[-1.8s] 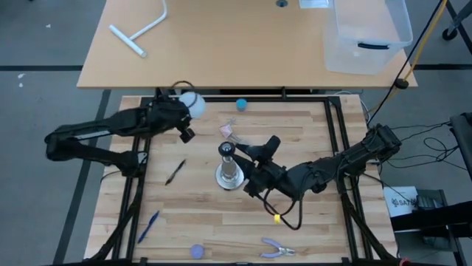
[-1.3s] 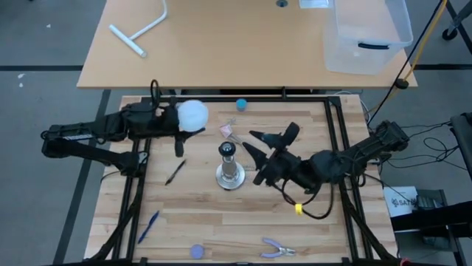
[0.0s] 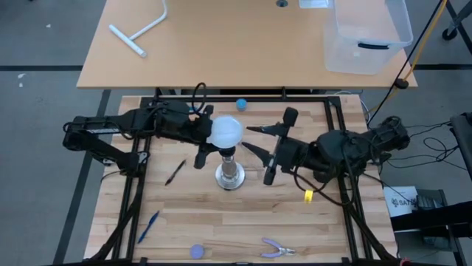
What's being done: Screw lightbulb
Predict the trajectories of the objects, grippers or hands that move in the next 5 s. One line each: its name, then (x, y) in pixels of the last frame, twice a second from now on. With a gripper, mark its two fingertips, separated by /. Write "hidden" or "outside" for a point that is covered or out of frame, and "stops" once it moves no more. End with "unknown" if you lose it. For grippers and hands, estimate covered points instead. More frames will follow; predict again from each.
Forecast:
robot's right gripper: (242, 142)/(247, 128) (238, 136)/(241, 122) (237, 129)/(238, 121) (229, 125)/(229, 125) (227, 127)/(227, 127) (228, 127)/(228, 127) (228, 128)/(228, 128) stops

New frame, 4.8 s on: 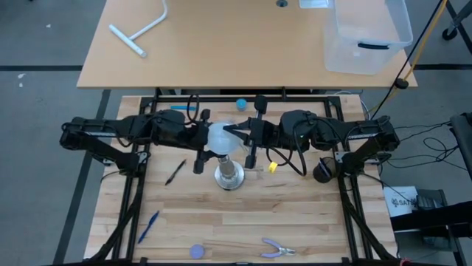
robot's left gripper: (230, 138)/(228, 152) (220, 131)/(219, 152) (203, 129)/(202, 151) (201, 124)/(201, 133) (211, 127)/(211, 128) (214, 126)/(214, 126) (214, 128)/(214, 128) (215, 132)/(215, 132) (213, 131)/(213, 131) (206, 127)/(206, 127) (209, 127)/(209, 127)
robot's right gripper: (224, 128)/(224, 128) (224, 127)/(224, 127) (225, 126)/(225, 126) (225, 126)/(225, 126) (225, 126)/(225, 126) (225, 126)/(225, 126) (225, 126)/(225, 126) (223, 125)/(223, 125) (220, 125)/(220, 125) (217, 122)/(217, 122) (216, 122)/(216, 122)

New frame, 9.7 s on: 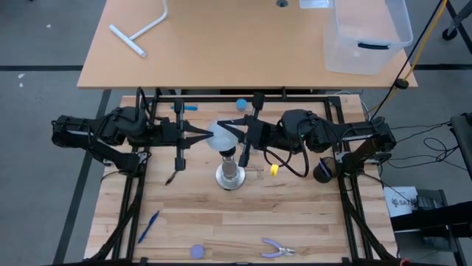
robot's left gripper: (213, 133)/(213, 134) (207, 127)/(207, 128) (200, 134)/(200, 134) (203, 141)/(203, 141) (204, 141)/(204, 141) (204, 141)/(204, 141) (200, 140)/(200, 140) (195, 134)/(195, 134) (201, 143)/(201, 143) (206, 141)/(206, 141) (207, 139)/(207, 139)
robot's right gripper: (218, 123)/(218, 123) (234, 125)/(234, 124) (248, 139)/(248, 139) (247, 130)/(247, 130) (244, 124)/(244, 124) (243, 126)/(243, 126) (258, 114)/(258, 114) (268, 114)/(268, 114) (246, 115)/(246, 115) (240, 117)/(240, 117) (239, 119)/(239, 119)

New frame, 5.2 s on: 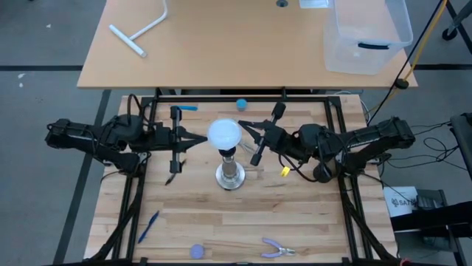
robot's left gripper: (207, 139)/(207, 139) (207, 134)/(207, 134) (208, 134)/(208, 134) (211, 131)/(211, 131) (214, 126)/(214, 126) (204, 124)/(204, 124) (200, 138)/(200, 138) (208, 141)/(208, 141) (209, 139)/(209, 139) (209, 137)/(209, 137) (210, 131)/(210, 131)
robot's right gripper: (238, 122)/(238, 122) (239, 125)/(239, 125) (240, 129)/(240, 129) (241, 132)/(241, 132) (240, 136)/(240, 136) (243, 133)/(243, 133) (244, 123)/(244, 123) (242, 120)/(242, 120) (240, 123)/(240, 123) (240, 128)/(240, 128) (239, 135)/(239, 135)

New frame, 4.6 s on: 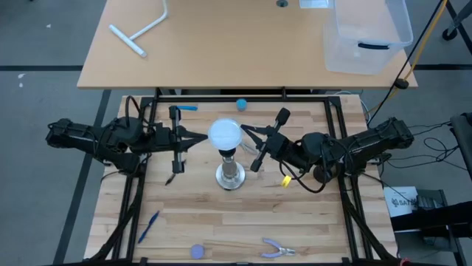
robot's left gripper: (209, 136)/(209, 136) (210, 129)/(210, 129) (209, 123)/(209, 123) (198, 131)/(198, 131) (207, 142)/(207, 142) (208, 136)/(208, 136) (209, 127)/(209, 127) (200, 124)/(200, 124) (206, 143)/(206, 143) (208, 137)/(208, 137) (209, 123)/(209, 123)
robot's right gripper: (240, 128)/(240, 128) (239, 136)/(239, 136) (239, 144)/(239, 144) (244, 134)/(244, 134) (242, 124)/(242, 124) (242, 130)/(242, 130) (242, 137)/(242, 137) (243, 139)/(243, 139) (242, 124)/(242, 124) (241, 129)/(241, 129) (240, 142)/(240, 142)

